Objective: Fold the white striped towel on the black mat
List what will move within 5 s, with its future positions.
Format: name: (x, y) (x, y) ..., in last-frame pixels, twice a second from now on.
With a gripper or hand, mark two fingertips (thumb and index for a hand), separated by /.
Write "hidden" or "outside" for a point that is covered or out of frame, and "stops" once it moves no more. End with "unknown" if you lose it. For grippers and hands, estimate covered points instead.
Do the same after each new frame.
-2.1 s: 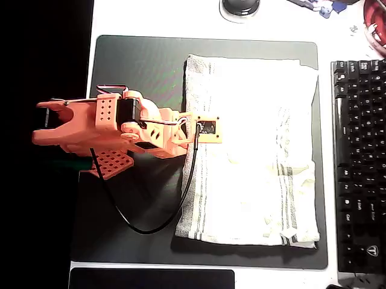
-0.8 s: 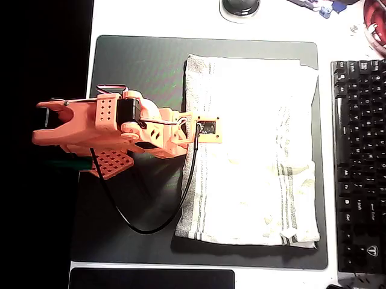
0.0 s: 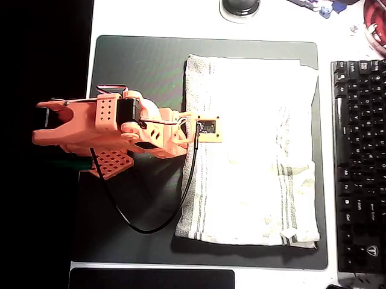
orange robot gripper: (183, 150)/(183, 145) (184, 149)/(183, 144) (201, 120)/(200, 115) (222, 84)/(221, 79) (242, 62)/(241, 51) (243, 63)/(242, 46) (242, 68)/(243, 48) (241, 72)/(244, 52) (242, 74)/(245, 55) (243, 74)/(244, 60) (243, 75)/(244, 65)
human hand: outside outside outside (2, 278)/(7, 253) (29, 244)/(55, 217) (51, 229)/(71, 200) (59, 231)/(78, 203) (67, 240)/(87, 213) (72, 247)/(92, 222) (67, 246)/(88, 221) (59, 240)/(80, 213)

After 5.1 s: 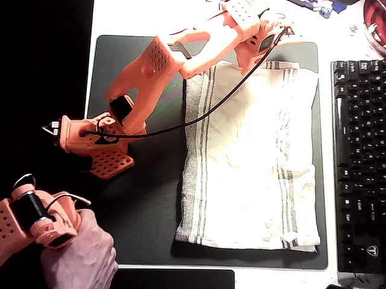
white striped towel: (250, 155) (250, 155) (251, 154) (253, 154) (254, 162) (253, 184) (251, 200) stops
orange robot gripper: (243, 75)/(244, 66) (245, 72)/(245, 66) (251, 69)/(250, 64) (259, 73)/(258, 68) (270, 97)/(270, 92) (273, 160)/(274, 155) (257, 221)/(259, 216) (242, 238)/(246, 230) (225, 203)/(226, 195) (207, 168)/(206, 160) (194, 148)/(192, 140)
human hand: (57, 238)/(79, 211) (52, 241)/(75, 214) (43, 253)/(70, 224) (38, 260)/(66, 231) outside outside outside outside outside outside outside

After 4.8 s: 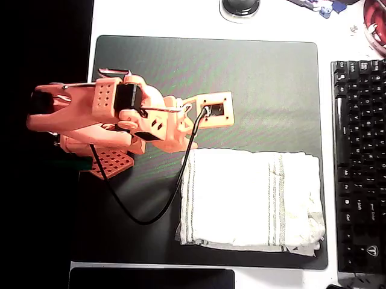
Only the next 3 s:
orange robot gripper: (197, 148)/(194, 139) (191, 148)/(190, 142) (188, 149)/(187, 144) (186, 151)/(186, 146) (185, 152)/(185, 147) stops

